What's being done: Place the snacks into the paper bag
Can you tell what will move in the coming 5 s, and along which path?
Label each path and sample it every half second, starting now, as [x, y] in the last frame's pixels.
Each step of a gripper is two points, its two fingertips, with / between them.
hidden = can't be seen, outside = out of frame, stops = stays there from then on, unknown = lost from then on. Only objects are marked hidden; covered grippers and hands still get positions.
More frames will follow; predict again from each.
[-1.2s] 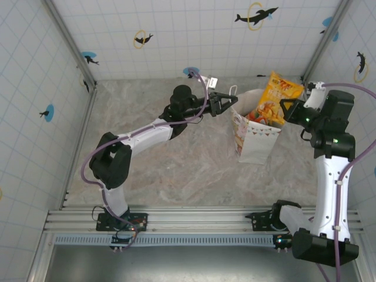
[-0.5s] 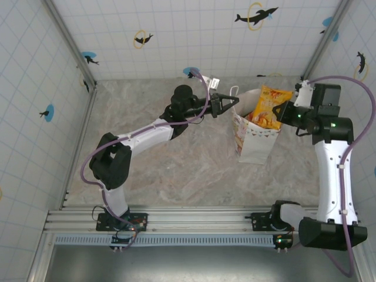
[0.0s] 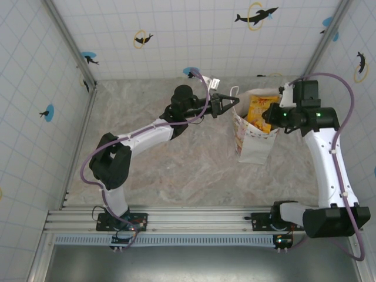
yellow snack packet: [261, 115] [253, 118] [251, 119] [251, 119] [250, 118] [225, 119] [205, 121] [201, 126] stops
white paper bag with handles: [257, 125] [258, 125] [258, 125] [258, 125] [256, 124] [232, 129] [213, 129] [211, 131] stops
robot's left gripper: [239, 101]/[239, 101] [239, 102]/[239, 102] [239, 102]/[239, 102] [239, 102]/[239, 102] [237, 102]/[237, 102] [215, 98]/[215, 98] [193, 103]/[193, 103] [172, 100]/[187, 105] [138, 111]/[156, 107] [117, 136]/[136, 127] [110, 148]/[130, 140]
robot's right gripper: [263, 115]/[265, 116] [256, 112]/[264, 115] [276, 98]/[288, 101] [294, 101]/[306, 105] [290, 96]/[290, 96] [259, 94]/[259, 94] [233, 97]/[233, 97] [235, 92]/[245, 92] [260, 99]/[271, 101] [268, 118]/[278, 121] [265, 139]/[276, 142]

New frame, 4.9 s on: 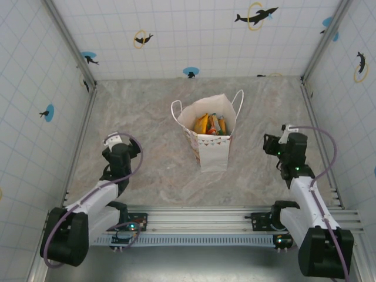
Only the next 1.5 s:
robot's left gripper: [111, 145]/[130, 137] [105, 154]/[125, 146] [104, 149]/[123, 142] [104, 149]/[123, 142]
robot's right gripper: [265, 135]/[276, 137] [267, 152]/[279, 155] [268, 142]/[282, 145] [260, 143]/[280, 146]

